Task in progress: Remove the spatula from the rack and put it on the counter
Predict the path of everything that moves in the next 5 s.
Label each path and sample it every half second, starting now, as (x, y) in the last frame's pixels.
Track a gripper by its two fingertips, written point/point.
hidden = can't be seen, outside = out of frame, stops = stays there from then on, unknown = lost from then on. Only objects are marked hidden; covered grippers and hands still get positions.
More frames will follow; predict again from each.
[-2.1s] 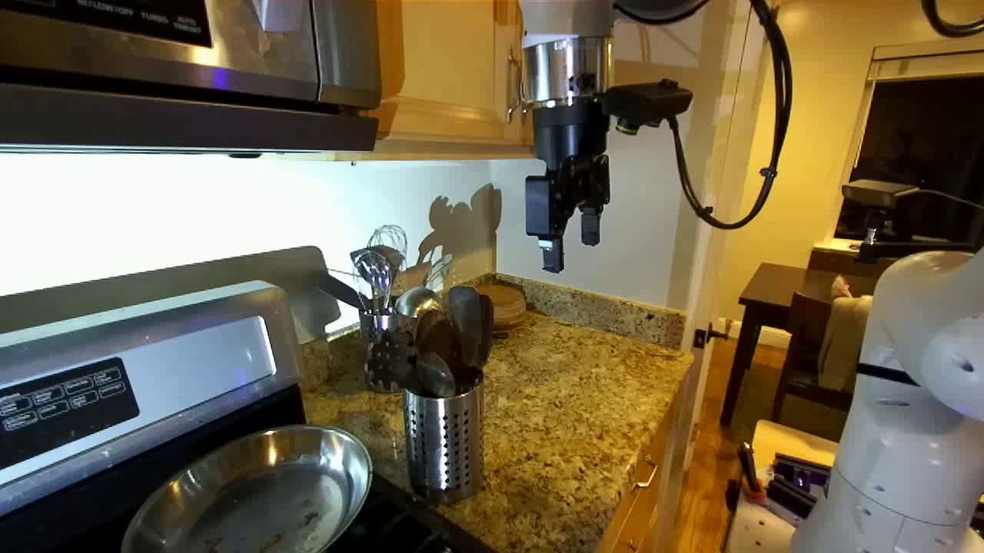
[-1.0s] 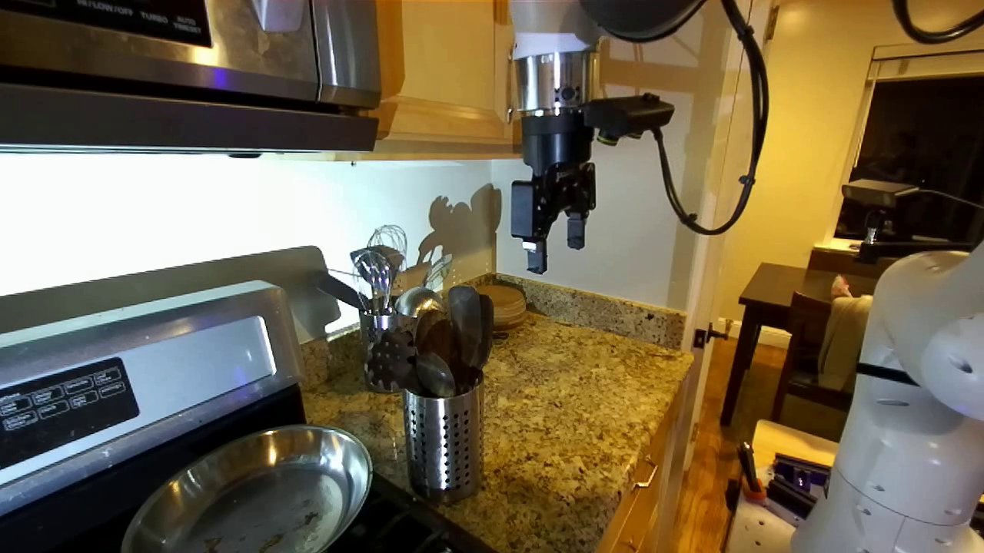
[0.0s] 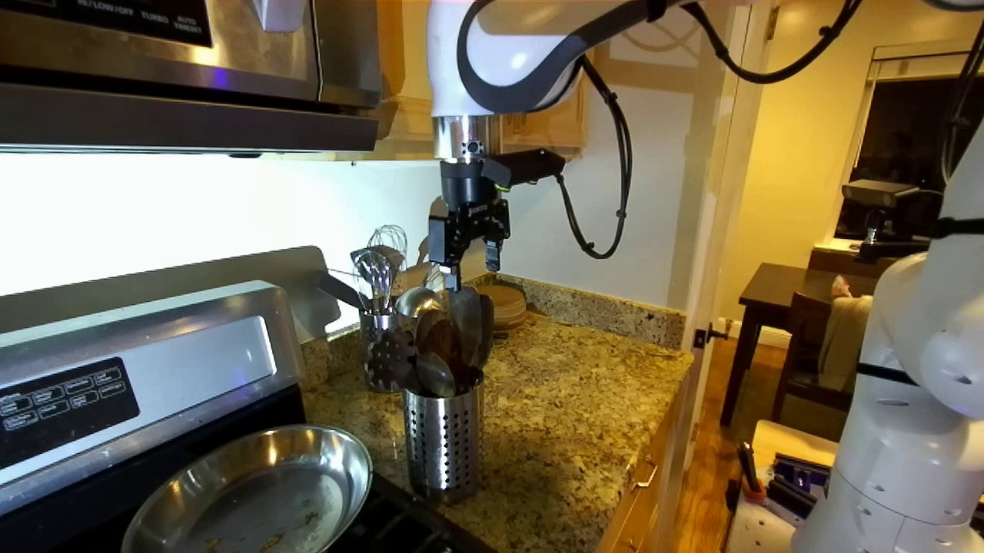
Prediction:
gripper: (492, 269)/(456, 288) (474, 285)/(445, 302) (474, 292)/(453, 304) (469, 296)/(458, 303) (461, 296)/(456, 298) (459, 288)/(454, 291) (461, 280)/(457, 283) (469, 297)/(465, 301) (475, 289)/(461, 303) (474, 275)/(448, 302) (466, 280)/(444, 306)

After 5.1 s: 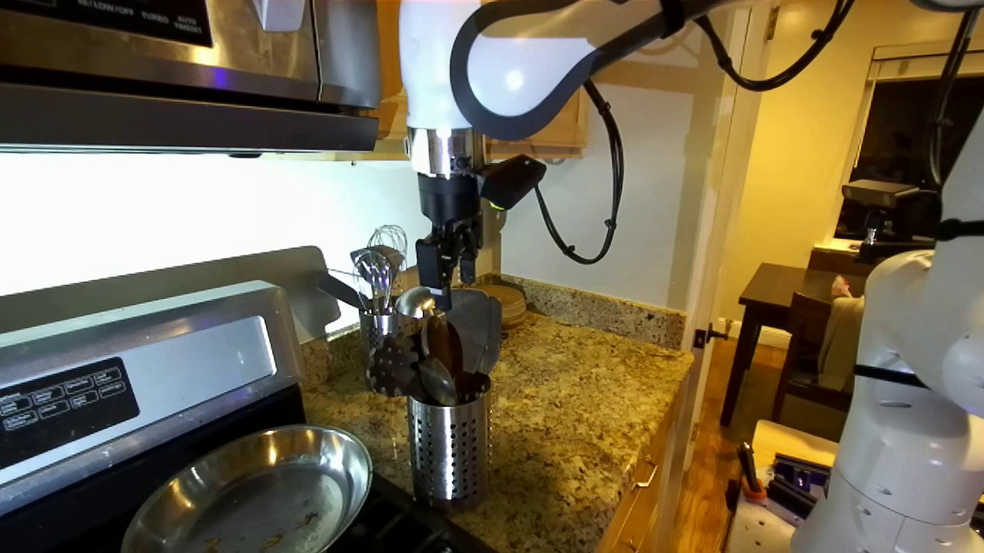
dark wooden spatula: (463, 383) (463, 383) (463, 383) (463, 383) (463, 383) (463, 385) (463, 383) (465, 362) (470, 318) (482, 253) (507, 184)
gripper: (466, 281)/(444, 306) (469, 286)/(446, 311) (469, 290)/(445, 314) (467, 292)/(444, 316) (464, 306)/(443, 328) (462, 336)/(454, 345) (459, 337)/(456, 340) (463, 320)/(461, 322) (474, 268)/(472, 270) (487, 198)/(484, 200) (521, 128)/(519, 128)

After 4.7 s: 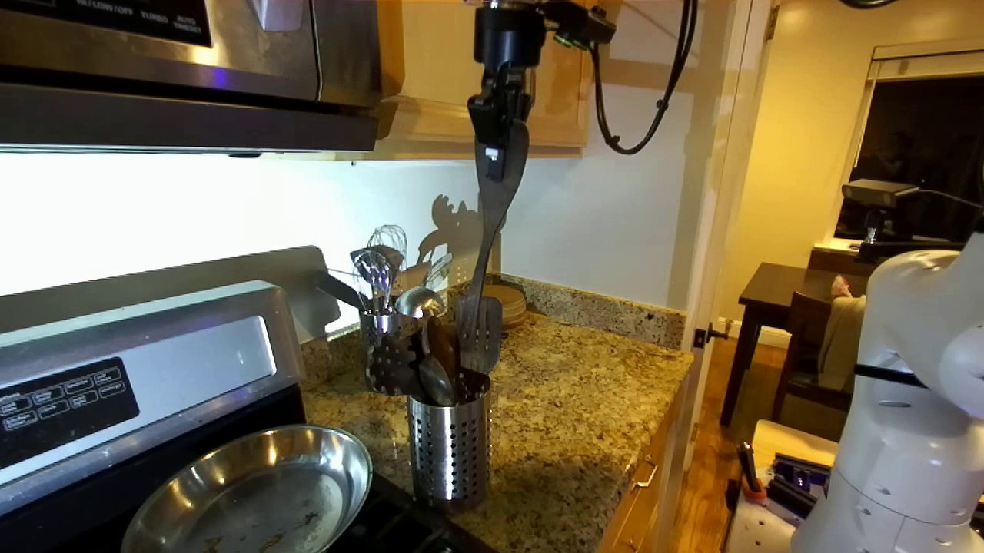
dark wooden spatula: (487, 230) (516, 161) (533, 197) (549, 240) (554, 283) (548, 328) (551, 359) (555, 367) (559, 368) (563, 372) (553, 394)
gripper: (498, 174)/(495, 176) (531, 112)/(528, 112) (555, 114)/(552, 113) (572, 187)/(570, 187) (567, 248)/(565, 248) (561, 293)/(559, 293) (567, 317)/(566, 317) (569, 324)/(569, 324) (572, 325)/(571, 324) (580, 330)/(579, 330) (577, 342)/(576, 341)

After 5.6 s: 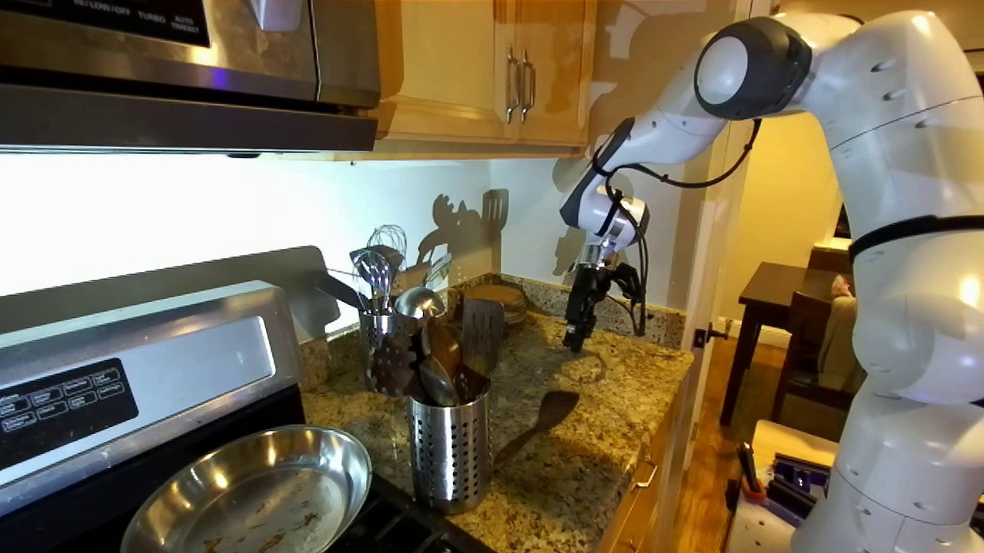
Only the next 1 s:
gripper: (577, 352)/(571, 345) (578, 328)/(567, 323) (592, 303)/(582, 305)

